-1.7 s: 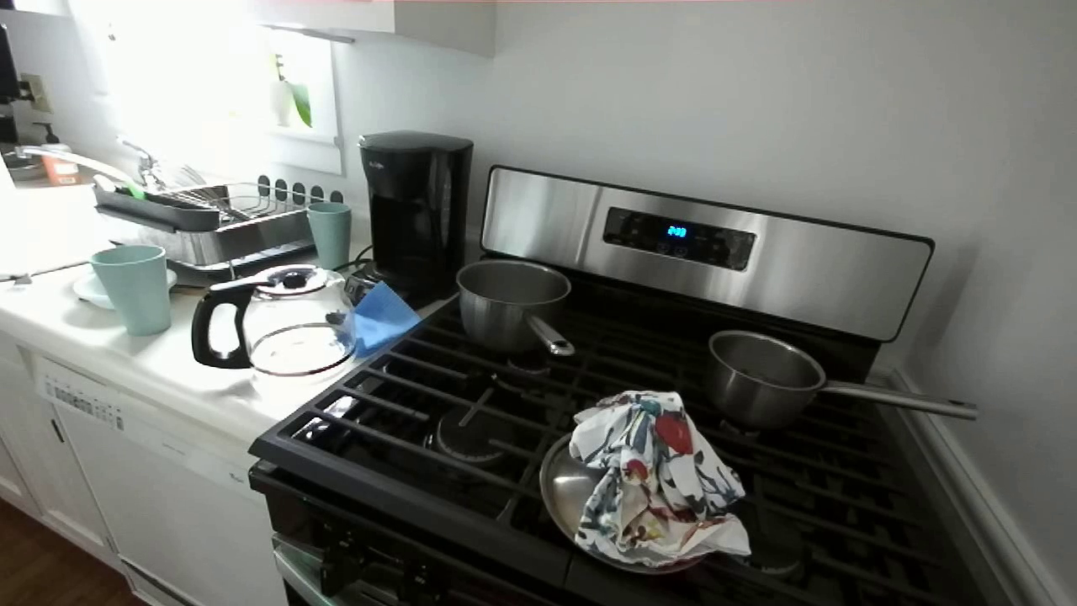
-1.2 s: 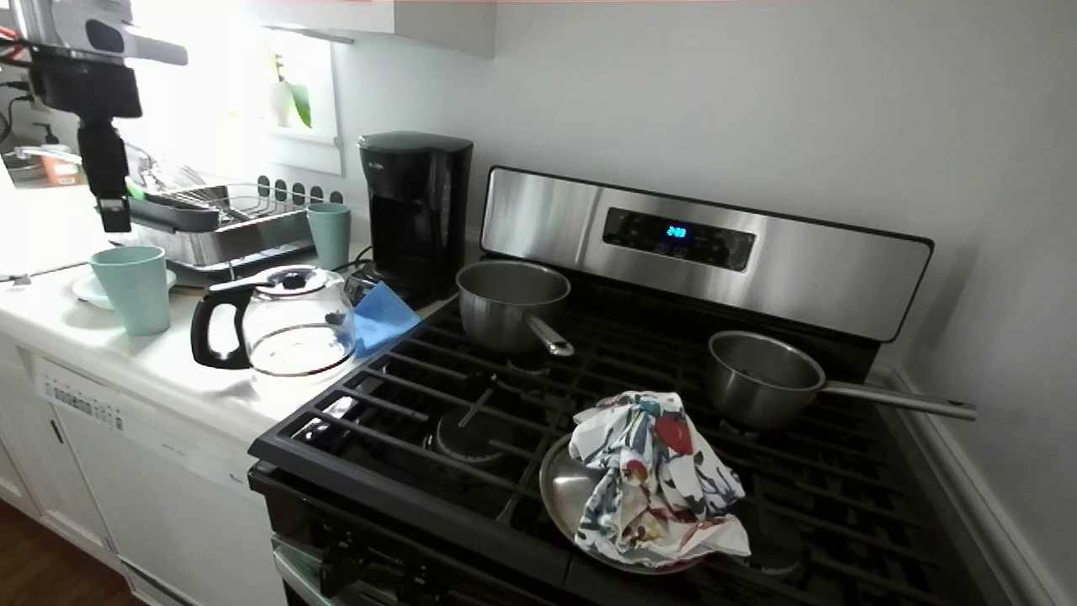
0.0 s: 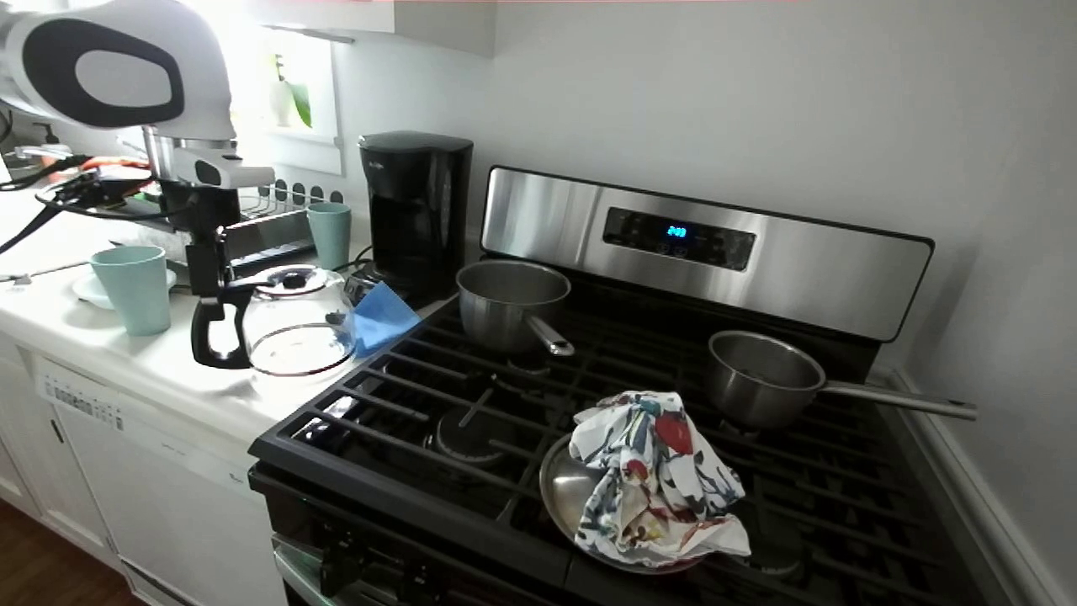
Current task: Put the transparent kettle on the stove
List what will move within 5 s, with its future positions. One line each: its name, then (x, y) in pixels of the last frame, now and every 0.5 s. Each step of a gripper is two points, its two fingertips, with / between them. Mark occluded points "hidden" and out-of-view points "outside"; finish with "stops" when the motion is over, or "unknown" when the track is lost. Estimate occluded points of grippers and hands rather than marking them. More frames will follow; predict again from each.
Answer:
glass kettle with black handle: (286, 330) (286, 330) (286, 330) (286, 330) (286, 330) (287, 331) (289, 331) (291, 329) (297, 323) (302, 318) (311, 315)
gripper: (216, 320)/(223, 295) (227, 323)/(235, 299) (224, 321)/(233, 299) (226, 320)/(233, 303) (227, 319)/(233, 306) (231, 318)/(235, 308) (233, 317)/(237, 307) (237, 312)/(241, 301) (243, 307)/(248, 297) (249, 299)/(254, 289) (254, 298)/(262, 288)

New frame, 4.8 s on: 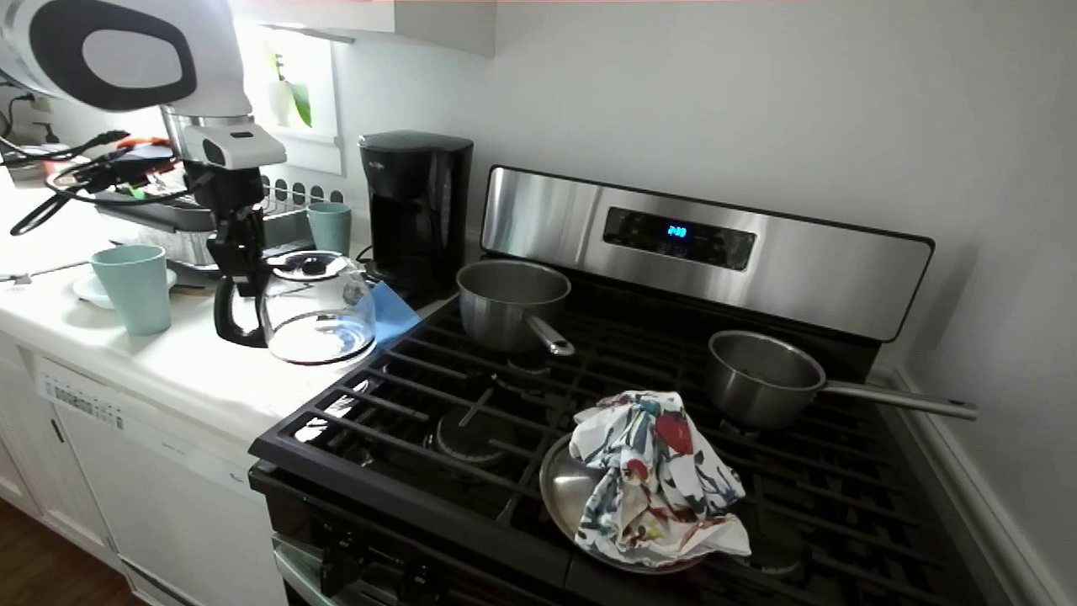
glass kettle with black handle: (305, 315) (320, 316) (342, 327) (362, 344) (360, 350) (373, 353) (400, 365) (426, 371) (443, 375) (456, 379) (456, 379)
gripper: (250, 297)/(257, 287) (264, 297)/(272, 286) (284, 305)/(294, 293) (302, 320)/(314, 308) (301, 326)/(313, 314) (311, 328)/(324, 316) (341, 339)/(355, 326) (368, 342)/(381, 328) (391, 346)/(404, 332) (395, 354)/(415, 333) (391, 359)/(429, 320)

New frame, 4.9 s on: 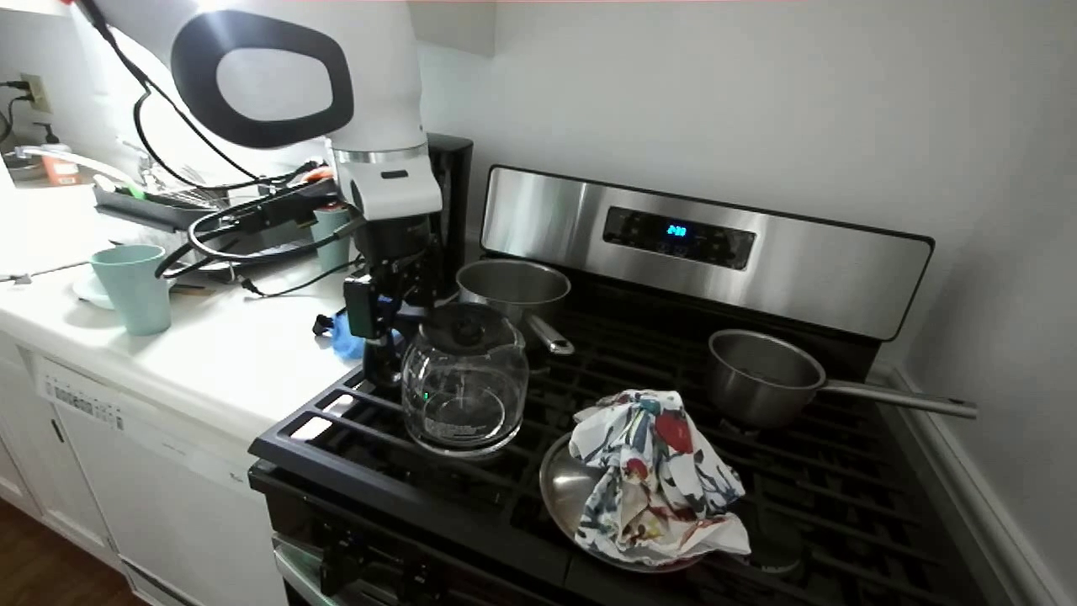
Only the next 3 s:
gripper: (390, 360)/(427, 323) (400, 351)/(436, 314) (391, 292)/(430, 264) (408, 311)/(443, 274) (431, 304)/(463, 264) (423, 283)/(456, 249) (359, 208)/(412, 193)

